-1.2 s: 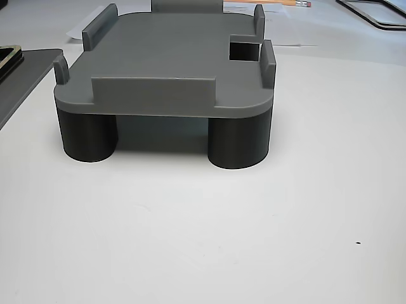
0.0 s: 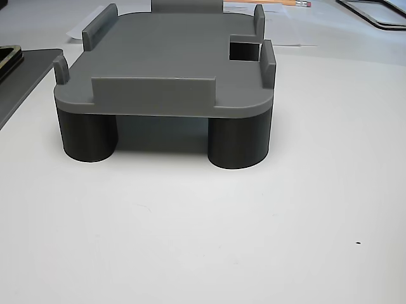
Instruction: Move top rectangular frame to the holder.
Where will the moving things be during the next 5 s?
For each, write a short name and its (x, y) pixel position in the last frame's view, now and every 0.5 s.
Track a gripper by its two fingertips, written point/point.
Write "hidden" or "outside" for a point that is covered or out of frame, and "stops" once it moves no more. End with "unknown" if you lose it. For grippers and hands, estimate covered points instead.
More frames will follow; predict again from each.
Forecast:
black rectangular frame with tan adhesive backing: (6, 58) (6, 58) (6, 58) (6, 58) (6, 58) (6, 58) (6, 58) (6, 58) hidden hidden (101, 3)

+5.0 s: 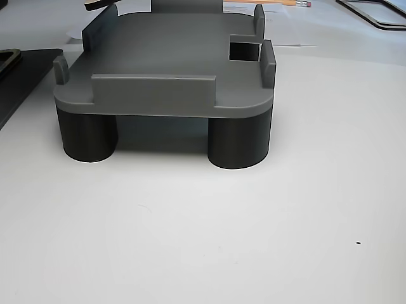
black rectangular frame with tan adhesive backing: (101, 3) (144, 6) (187, 9) (183, 14) (178, 20) (172, 30) (172, 38) (172, 46) stops
black robot gripper: outside outside (91, 33)/(103, 29) (86, 38)/(99, 34) (80, 44)/(95, 40) (74, 53)/(89, 49) outside outside outside outside outside

